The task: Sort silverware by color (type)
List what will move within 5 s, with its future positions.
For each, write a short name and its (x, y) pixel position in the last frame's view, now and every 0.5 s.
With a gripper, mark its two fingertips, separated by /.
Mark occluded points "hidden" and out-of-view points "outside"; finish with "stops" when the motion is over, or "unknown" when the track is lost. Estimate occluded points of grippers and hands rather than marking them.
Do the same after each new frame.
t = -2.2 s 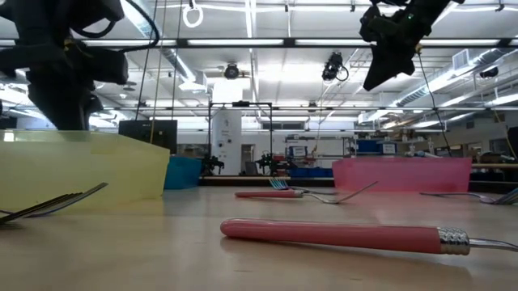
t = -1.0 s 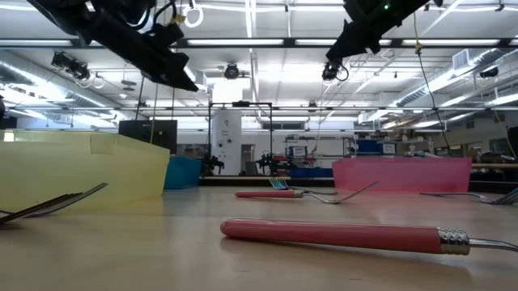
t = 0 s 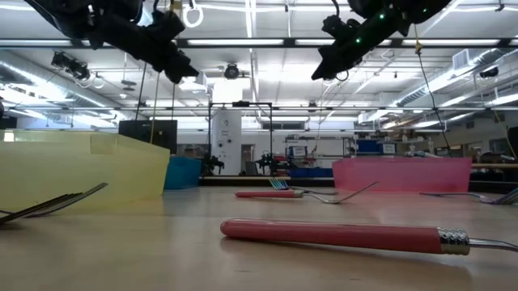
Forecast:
silver fork: (298, 188) (298, 188) (298, 188) (298, 188) (298, 188) (298, 188) (298, 188) (298, 187) (296, 187) (279, 163) (259, 131)
silver fork: (303, 189) (303, 189) (303, 189) (303, 189) (303, 189) (303, 189) (298, 189) (294, 189) (292, 189) (284, 188) (284, 188)
robot's left gripper: (196, 71)/(198, 72) (187, 59)/(190, 61) (187, 59)/(190, 60) (187, 71)/(190, 72) stops
robot's right gripper: (312, 77)/(316, 76) (314, 72)/(318, 71) (297, 83)/(301, 85) (291, 128)/(295, 129) (293, 158)/(298, 159) (294, 182)/(300, 182) (294, 189)/(300, 189) (297, 189)/(297, 189) (294, 186)/(295, 186) (281, 165)/(282, 165) (254, 125)/(254, 125)

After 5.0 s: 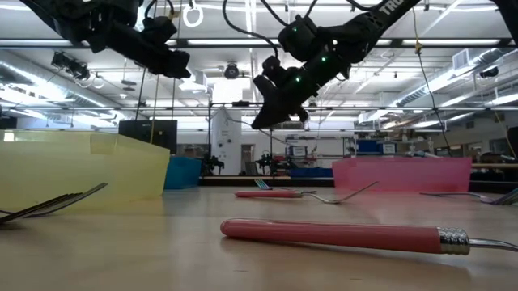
silver fork: (259, 131) (246, 96) (243, 80) (236, 72) (229, 66) (224, 61) (223, 60) (219, 59) (213, 62) (196, 81) (172, 108)
robot's left gripper: (188, 75)/(190, 76) (180, 77)/(182, 78) (175, 81)/(178, 81) (192, 75)/(197, 73) (208, 59)/(212, 52) (212, 49)/(215, 40) (221, 56)/(223, 48) (222, 49)/(222, 49) (221, 50)/(221, 50) (204, 82)/(204, 82) (180, 106)/(180, 106)
robot's right gripper: (254, 125)/(254, 125) (243, 89)/(243, 89) (240, 71)/(240, 71) (237, 69)/(237, 70) (226, 59)/(227, 59) (222, 55)/(222, 55) (220, 52)/(221, 53) (221, 56)/(222, 56) (221, 56)/(222, 56) (230, 61)/(231, 62) (251, 71)/(252, 72)

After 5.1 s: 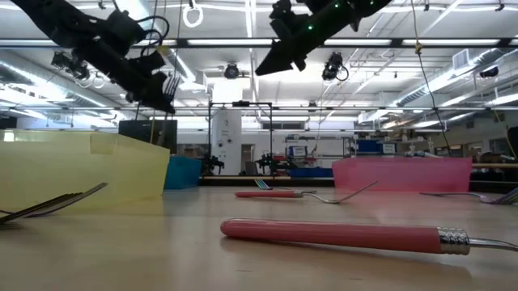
silver fork: (168, 113) (149, 129) hidden hidden hidden hidden hidden hidden hidden hidden hidden
robot's left gripper: (173, 114)/(174, 114) (153, 133)/(153, 133) (144, 156)/(145, 156) (143, 167)/(144, 167) (148, 163)/(151, 164) (185, 136)/(187, 136) (211, 115)/(212, 115) (220, 107)/(219, 106) (208, 108)/(205, 107) (186, 109)/(181, 108) (184, 109)/(178, 107)
robot's right gripper: (257, 72)/(258, 72) (288, 53)/(288, 54) (298, 40)/(299, 40) (298, 40)/(299, 41) (299, 41)/(299, 42) (301, 40)/(301, 41) (297, 29)/(298, 32) (314, 3)/(313, 14) (307, 16)/(309, 29) (285, 121)/(290, 124) (297, 176)/(301, 176)

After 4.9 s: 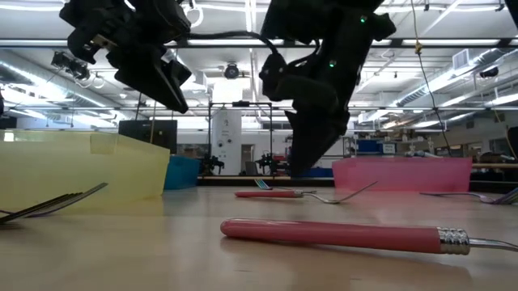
pink-handled fork: (303, 194) (303, 194) (299, 194) (295, 194) (299, 167) (331, 120) (363, 120) (384, 141) (392, 158) hidden hidden
robot's left gripper: (184, 109)/(178, 107) (183, 110)/(178, 108) (183, 110)/(178, 108) (183, 110)/(177, 108) (183, 110)/(178, 108) (181, 112)/(176, 110) (181, 113)/(176, 110) (175, 117)/(170, 114) stops
robot's right gripper: (296, 175)/(299, 175) (304, 186)/(307, 186) (304, 199)/(307, 199) (305, 199)/(306, 199) (307, 167)/(308, 167) (335, 123)/(336, 123) (372, 122)/(372, 121) (386, 143)/(386, 142) (393, 165)/(393, 165) stops

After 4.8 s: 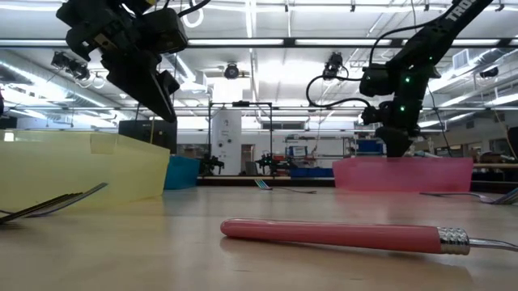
silver fork: (36, 211) (36, 211) (36, 211) (36, 211) (36, 211) (36, 211) (36, 211) (36, 211) (35, 211) (35, 211) (34, 187)
robot's left gripper: (173, 119)/(168, 116) (173, 119)/(168, 116) (192, 107)/(188, 103) (177, 93)/(172, 82) (124, 61)/(118, 47) (54, 92)/(44, 78) outside outside outside outside outside
robot's right gripper: (389, 166)/(390, 166) (382, 163)/(385, 161) (378, 161)/(381, 159) (375, 160)/(379, 158) (375, 160)/(379, 158) (375, 160)/(379, 158) (359, 144)/(364, 143) (352, 139)/(356, 138) stops

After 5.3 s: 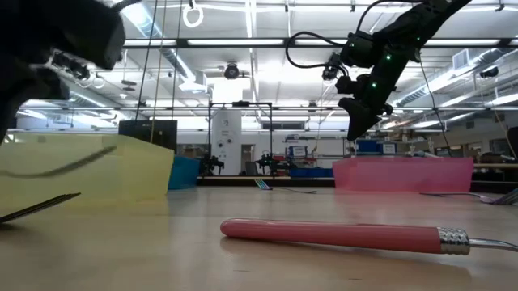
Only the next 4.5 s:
silver fork: (34, 173) (71, 114) (137, 123) (178, 136) (165, 144) (167, 148) (168, 149) hidden hidden hidden
robot's left gripper: outside (66, 112)/(65, 112) (166, 124)/(165, 124) (176, 138)/(176, 138) (161, 144)/(161, 144) (165, 145)/(166, 145) (166, 149)/(166, 148) (164, 163)/(164, 163) (158, 167)/(158, 167) (155, 167)/(156, 166)

